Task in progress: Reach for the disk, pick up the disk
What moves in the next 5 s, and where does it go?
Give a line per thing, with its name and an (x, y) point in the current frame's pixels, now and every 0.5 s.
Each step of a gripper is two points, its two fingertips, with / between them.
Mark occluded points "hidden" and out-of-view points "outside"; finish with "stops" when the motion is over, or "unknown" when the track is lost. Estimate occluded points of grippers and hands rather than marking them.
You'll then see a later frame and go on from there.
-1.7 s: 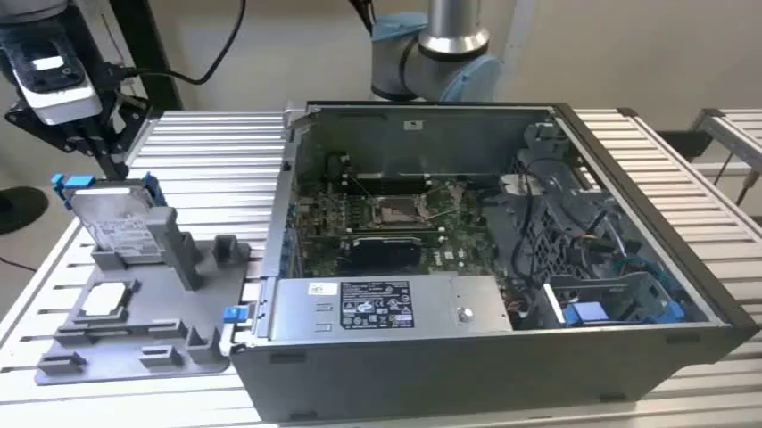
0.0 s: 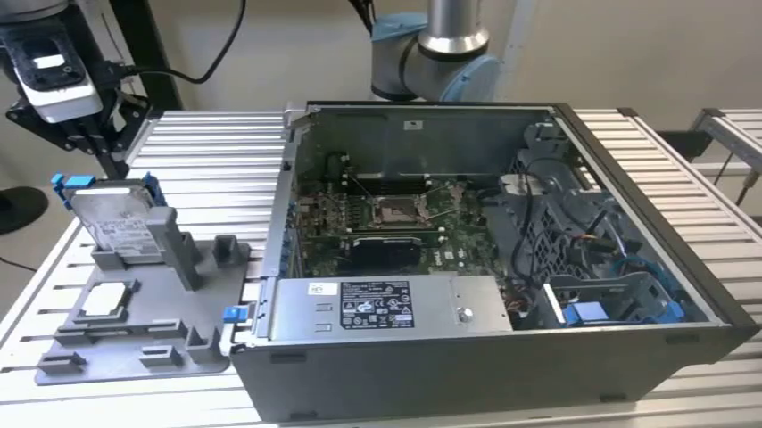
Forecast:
black two-finger gripper: (113, 177)/(120, 176) (107, 176)/(115, 175) (101, 175)/(109, 173) (91, 174)/(99, 173) (81, 173)/(90, 172) (72, 172)/(80, 171) (64, 171)/(73, 170) stops

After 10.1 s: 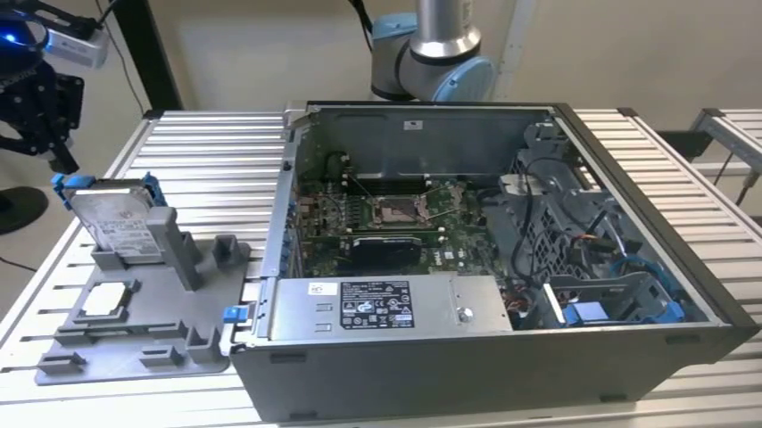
black two-finger gripper: (67, 172)/(71, 169) (67, 172)/(71, 168) (67, 172)/(71, 168) (67, 172)/(71, 168) (63, 175)/(74, 165) (60, 177)/(76, 162) (56, 179)/(78, 159) (54, 181)/(80, 157) (55, 183)/(81, 159) (58, 187)/(83, 163) (63, 191)/(87, 168)

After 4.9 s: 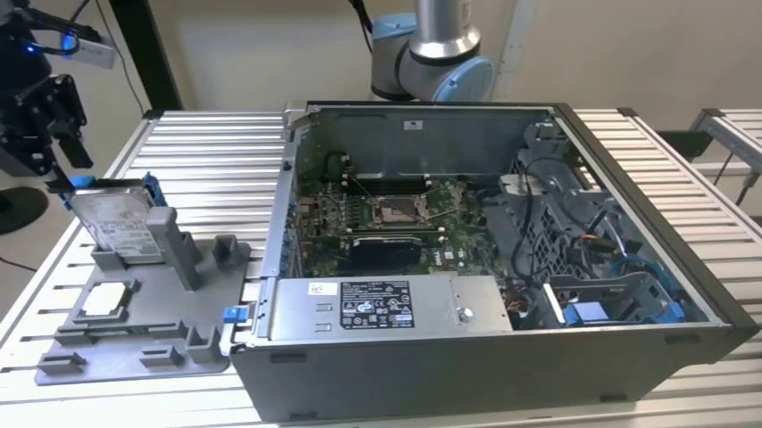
black two-finger gripper: (62, 190)/(86, 166) (66, 197)/(90, 173) (71, 203)/(95, 179) (75, 209)/(99, 185) (79, 213)/(102, 190) (84, 218)/(106, 195) (88, 223)/(110, 200) (91, 226)/(112, 205) (94, 227)/(111, 210) (96, 227)/(109, 214) (99, 225)/(107, 216)

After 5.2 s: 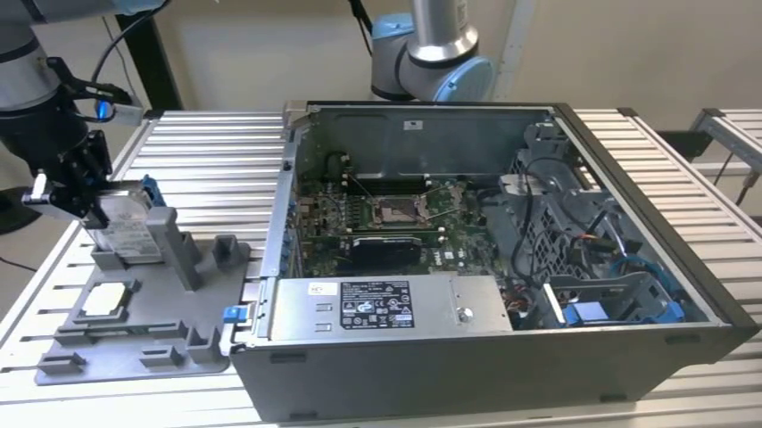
hard disk in blue caddy: (124, 221) (124, 221) (124, 221) (123, 219) (122, 217) (121, 214) (119, 211) (117, 207) (116, 203) (114, 199) (111, 195)
black two-finger gripper: (99, 225)/(107, 216) (99, 225)/(107, 216) (99, 224)/(107, 216) (98, 224)/(106, 216) (97, 222)/(105, 214) (94, 219)/(102, 211) (91, 215)/(100, 207) (89, 212)/(97, 204) (85, 208)/(94, 199) (82, 203)/(91, 195) (79, 199)/(87, 190)

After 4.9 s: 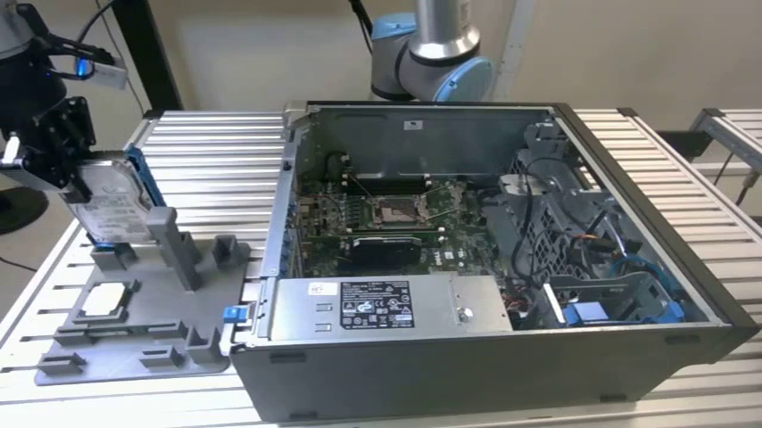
hard disk in blue caddy: (112, 196) (110, 192) (107, 187) (105, 183) (102, 178) (99, 173) (96, 168) (93, 161) (89, 155) (86, 149) (82, 143)
black two-finger gripper: (80, 200)/(88, 191) (77, 195)/(85, 187) (73, 190)/(82, 182) (70, 185)/(79, 177) (67, 180)/(75, 172) (64, 175)/(72, 167) (61, 170)/(69, 162) (56, 164)/(65, 155) (52, 157)/(60, 149) (47, 151)/(56, 142) (42, 144)/(52, 136)

